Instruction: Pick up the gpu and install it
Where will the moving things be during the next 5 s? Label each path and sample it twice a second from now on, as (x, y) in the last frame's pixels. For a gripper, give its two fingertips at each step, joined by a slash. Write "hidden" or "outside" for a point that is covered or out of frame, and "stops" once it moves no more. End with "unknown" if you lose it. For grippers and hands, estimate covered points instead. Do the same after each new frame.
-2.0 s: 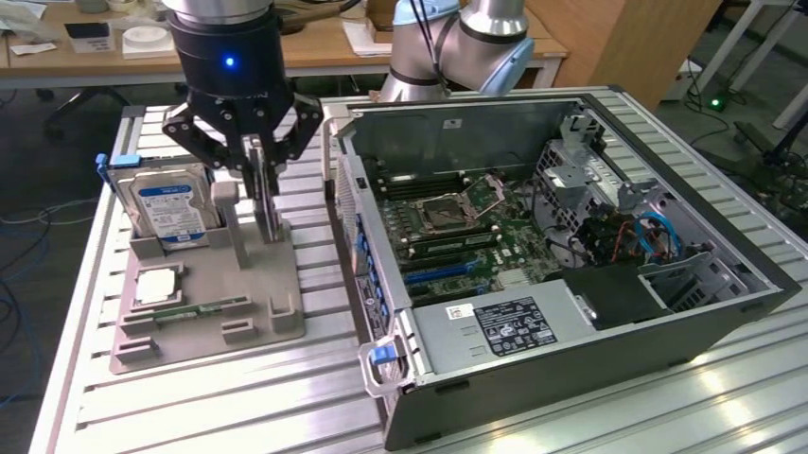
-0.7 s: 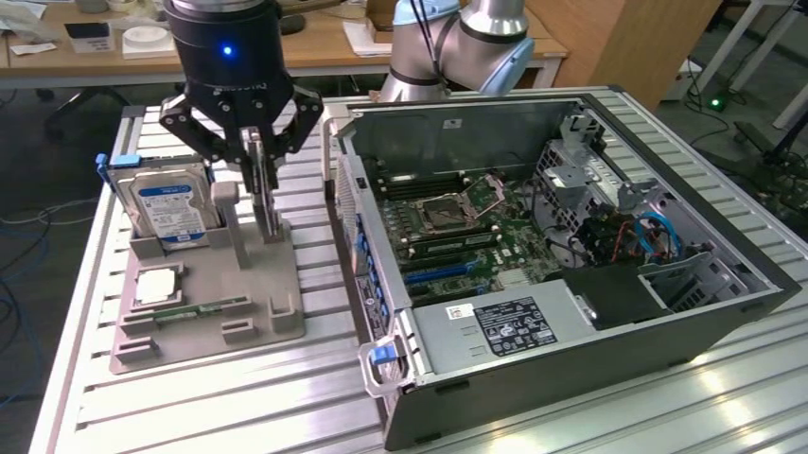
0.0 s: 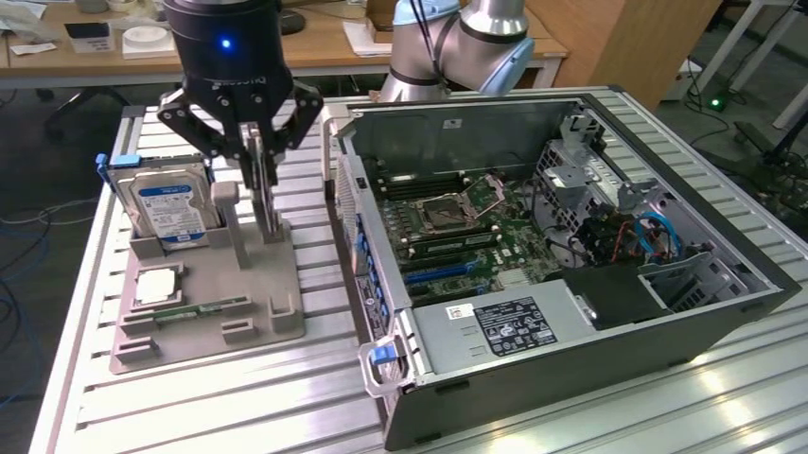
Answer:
graphics card: (261, 178) (261, 175) (260, 171) (259, 167) (258, 163) (257, 158) (256, 153) (256, 148) (255, 142) (254, 137) (254, 136)
gripper: (270, 182)/(252, 184) (270, 179)/(252, 181) (269, 175)/(251, 177) (269, 172)/(250, 174) (268, 168)/(249, 170) (267, 164)/(248, 166) (266, 160)/(247, 162) (265, 155)/(246, 157) (265, 150)/(245, 152) (264, 146)/(244, 148) (263, 144)/(244, 146)

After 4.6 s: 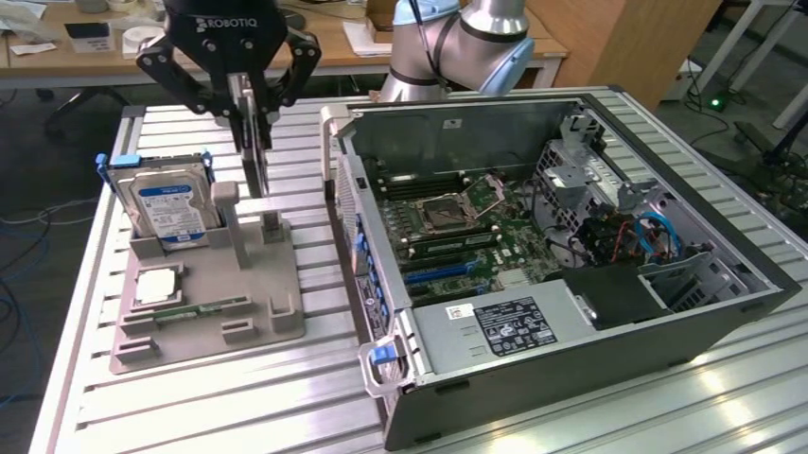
graphics card: (254, 136) (254, 136) (254, 135) (255, 135) (260, 135) (264, 134) (270, 133) (276, 133) (282, 133) (288, 133) (294, 132)
gripper: (264, 146)/(244, 147) (263, 144)/(244, 146) (263, 144)/(244, 146) (266, 143)/(246, 145) (270, 143)/(250, 145) (275, 143)/(256, 144) (278, 143)/(259, 144) (284, 142)/(265, 144) (290, 142)/(271, 143) (296, 141)/(277, 143) (301, 141)/(282, 142)

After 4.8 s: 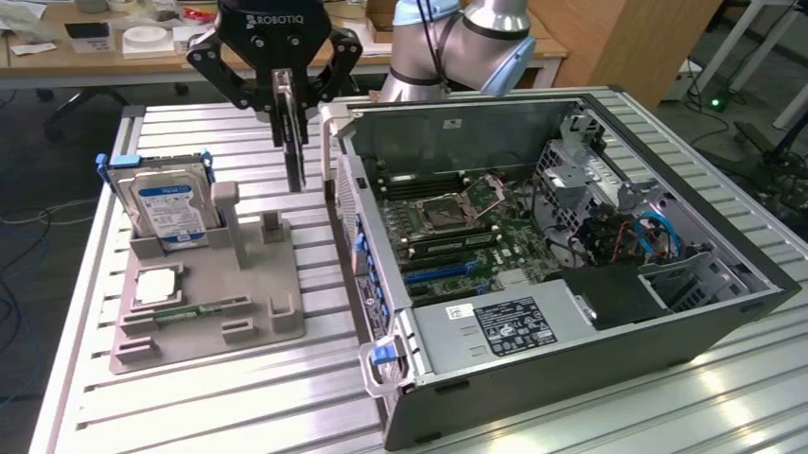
graphics card: (292, 132) (297, 132) (302, 132) (307, 131) (313, 131) (319, 131) (324, 131) (329, 131) (335, 131) (340, 130) (345, 130)
gripper: (299, 141)/(280, 143) (305, 140)/(286, 142) (310, 140)/(292, 142) (314, 139)/(295, 141) (318, 139)/(300, 141) (324, 139)/(305, 140) (328, 138)/(310, 140) (333, 138)/(315, 140) (338, 138)/(320, 139) (343, 137)/(325, 139) (348, 137)/(330, 138)

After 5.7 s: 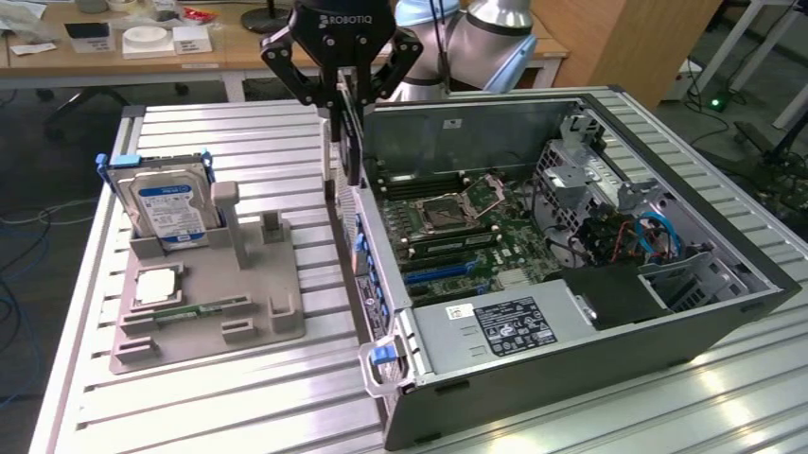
graphics card: (351, 130) (355, 130) (361, 130) (365, 130) (370, 130) (375, 130) (380, 130) (385, 130) (390, 130) (395, 130) (401, 130)
gripper: (354, 136)/(336, 138) (358, 136)/(340, 138) (362, 136)/(344, 137) (366, 135)/(349, 137) (371, 135)/(353, 136) (375, 134)/(358, 136) (379, 134)/(362, 136) (384, 134)/(367, 135) (389, 133)/(372, 135) (394, 133)/(377, 134) (399, 133)/(383, 134)

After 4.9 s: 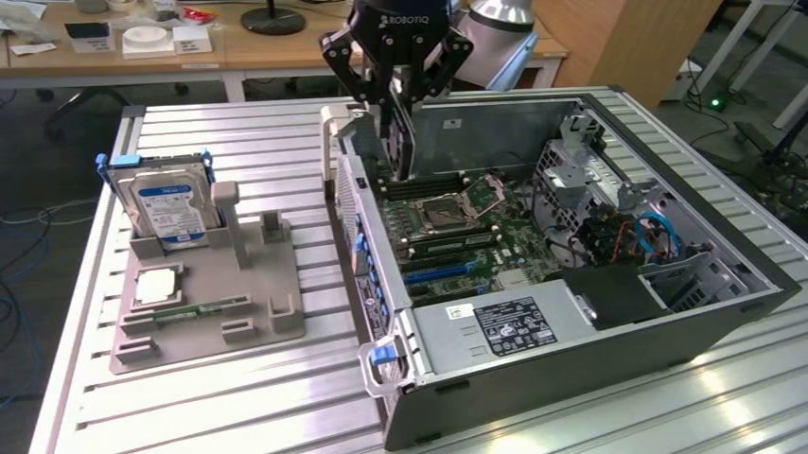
graphics card: (400, 130) (407, 130) (412, 130) (418, 130) (423, 130) (428, 130) (433, 130) (437, 130) (440, 130) (443, 130) (447, 130)
gripper: (398, 133)/(381, 134) (404, 132)/(388, 134) (410, 132)/(394, 133) (415, 131)/(399, 133) (420, 131)/(404, 132) (426, 130)/(410, 132) (431, 130)/(415, 131) (434, 130)/(419, 131) (437, 129)/(421, 131) (440, 129)/(425, 131) (443, 129)/(428, 130)

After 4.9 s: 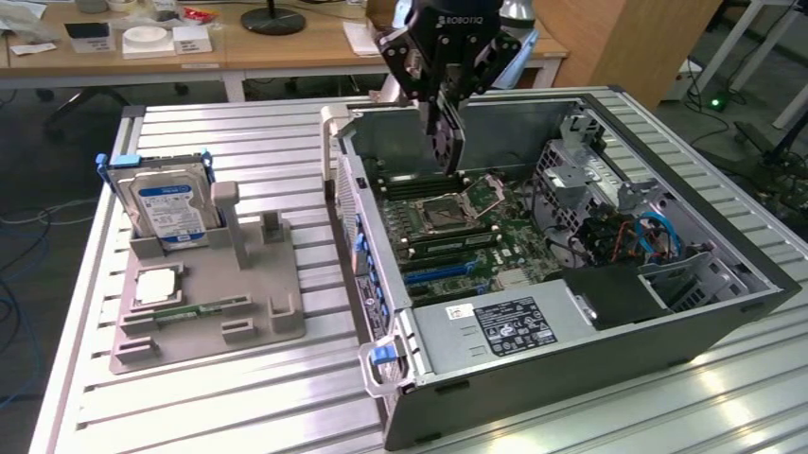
graphics card: (446, 130) (450, 130) (454, 129) (458, 129) (462, 129) (466, 129) (471, 129) (475, 129) (478, 129) (482, 127) (486, 127)
gripper: (443, 129)/(427, 130) (446, 129)/(431, 130) (450, 128)/(434, 130) (453, 128)/(438, 130) (457, 128)/(442, 129) (461, 127)/(446, 129) (465, 127)/(450, 128) (469, 127)/(454, 128) (471, 127)/(456, 128) (475, 126)/(461, 128) (479, 126)/(465, 127)

